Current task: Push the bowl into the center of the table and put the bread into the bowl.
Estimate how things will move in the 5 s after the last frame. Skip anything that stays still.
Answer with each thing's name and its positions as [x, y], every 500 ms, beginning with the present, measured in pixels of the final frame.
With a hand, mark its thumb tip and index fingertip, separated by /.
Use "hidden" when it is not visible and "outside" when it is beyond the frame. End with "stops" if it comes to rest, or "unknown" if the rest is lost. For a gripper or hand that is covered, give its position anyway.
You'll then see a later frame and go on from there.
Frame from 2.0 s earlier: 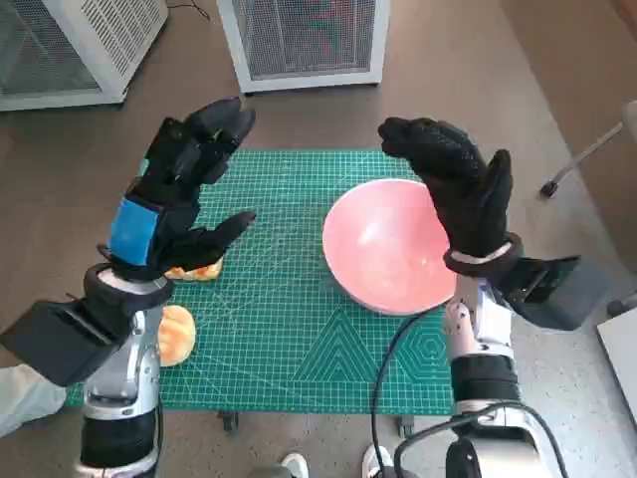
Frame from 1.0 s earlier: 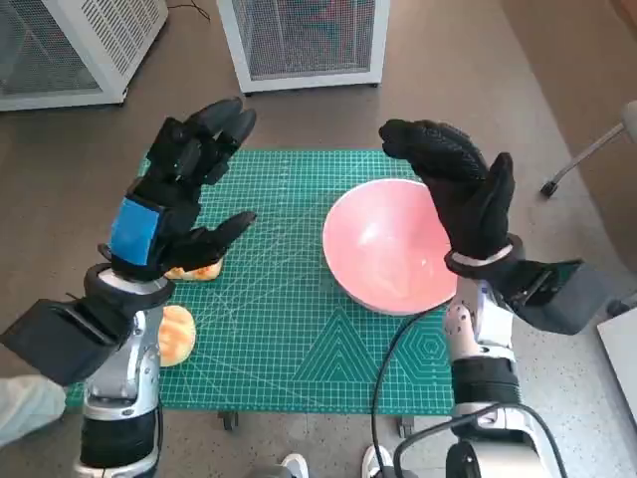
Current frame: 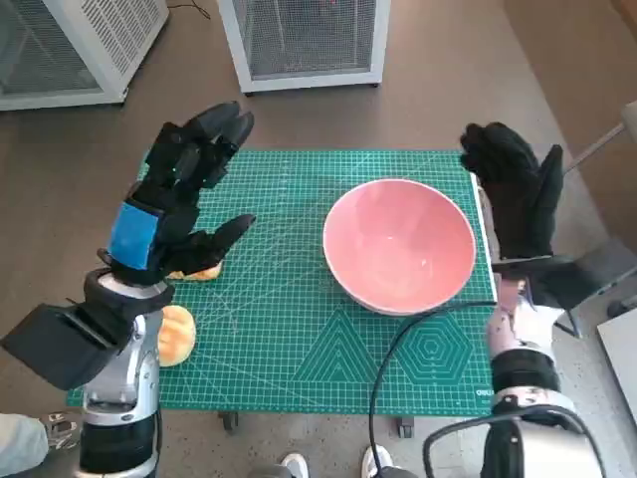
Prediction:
pink bowl: [398, 247] [398, 247] [398, 247] [384, 251] [356, 258] [325, 265] [307, 269] [295, 273] stops
hand on the left: [253, 218]/[250, 116] [255, 219]/[249, 116] [254, 223]/[248, 123] [250, 229]/[245, 129] [242, 232]/[236, 134] [234, 235]/[226, 138] [227, 237]/[215, 140] [222, 238]/[207, 142] [216, 238]/[201, 142] [189, 242]/[171, 140] [156, 256]/[128, 147]
hand on the right: [557, 147]/[470, 130] [569, 160]/[497, 153] [539, 180]/[475, 180] [502, 188]/[445, 192] [464, 176]/[408, 184] [427, 161]/[371, 172] [401, 154]/[346, 170] [384, 151]/[329, 170] [395, 141]/[335, 158] [441, 115]/[357, 118] [477, 126]/[366, 114]

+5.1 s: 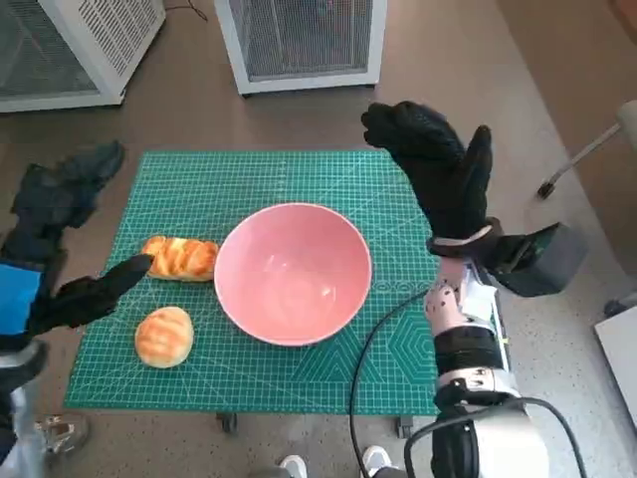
long striped bread: [182, 257] [182, 257] [182, 257] [182, 257] [182, 257] [182, 257] [182, 257] [180, 244] [174, 213] [228, 214] [276, 236]
hand on the left: [149, 259]/[119, 148] [119, 280]/[98, 162] [134, 281]/[134, 180] [149, 279]/[159, 190] [170, 280]/[181, 204] [190, 282]/[204, 218] [194, 281]/[212, 233] [192, 270]/[213, 226] [186, 242]/[210, 185] [231, 244]/[266, 181] [271, 263]/[315, 207]
hand on the right: [484, 128]/[368, 114] [490, 133]/[372, 117] [490, 133]/[372, 117] [491, 134]/[372, 118] [493, 137]/[375, 121] [496, 140]/[378, 123] [498, 142]/[379, 126] [500, 145]/[380, 128] [500, 148]/[380, 130] [497, 152]/[379, 134] [499, 153]/[381, 136]

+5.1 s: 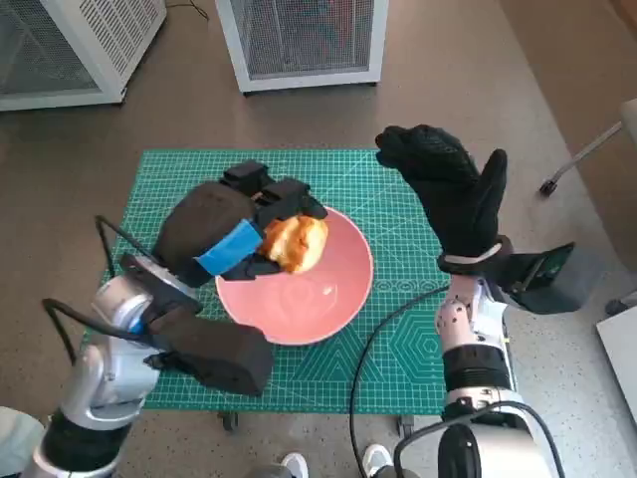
long striped bread: [285, 241] [304, 263] [301, 276] [293, 278] stops
round bread bun: hidden [165, 336] [165, 336] [165, 336] [165, 336] [165, 336] [165, 336] [165, 336] hidden [170, 327] [177, 297]
hand on the left: [279, 268]/[323, 213] [281, 283]/[327, 211] [261, 289]/[304, 197] [231, 310]/[264, 207] [199, 340]/[221, 233] [167, 369]/[178, 260] [172, 370]/[183, 270] [174, 370]/[186, 283] [175, 367]/[184, 302] [175, 356]/[191, 303] [183, 324]/[203, 272]
hand on the right: [500, 152]/[381, 136] [503, 152]/[383, 136] [503, 154]/[384, 138] [506, 156]/[386, 141] [511, 158]/[391, 142] [516, 159]/[395, 144] [520, 159]/[399, 145] [522, 158]/[400, 145] [524, 157]/[402, 144] [526, 156]/[402, 142] [521, 162]/[398, 147]

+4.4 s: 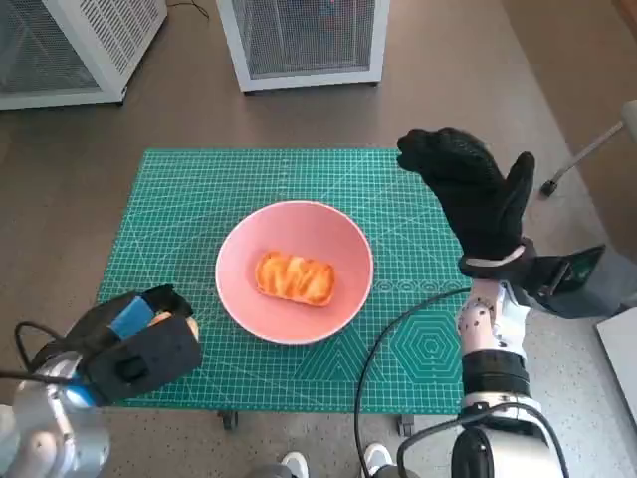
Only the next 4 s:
round bread bun: [168, 333] [176, 303] [195, 275] [253, 259] [269, 260] [258, 277] [258, 281] stops
hand on the left: [173, 362]/[189, 310] [181, 330]/[201, 278] [199, 301]/[223, 250] [249, 284]/[281, 239] [267, 282]/[300, 232] [266, 291]/[300, 207] [245, 263]/[241, 155] [219, 230]/[179, 108] [194, 208]/[168, 112]
hand on the right: [527, 155]/[403, 140] [522, 161]/[399, 146] [518, 166]/[397, 151] [521, 169]/[399, 154] [521, 174]/[400, 158] [521, 172]/[400, 157] [521, 169]/[399, 154] [521, 162]/[397, 147] [524, 137]/[394, 121]

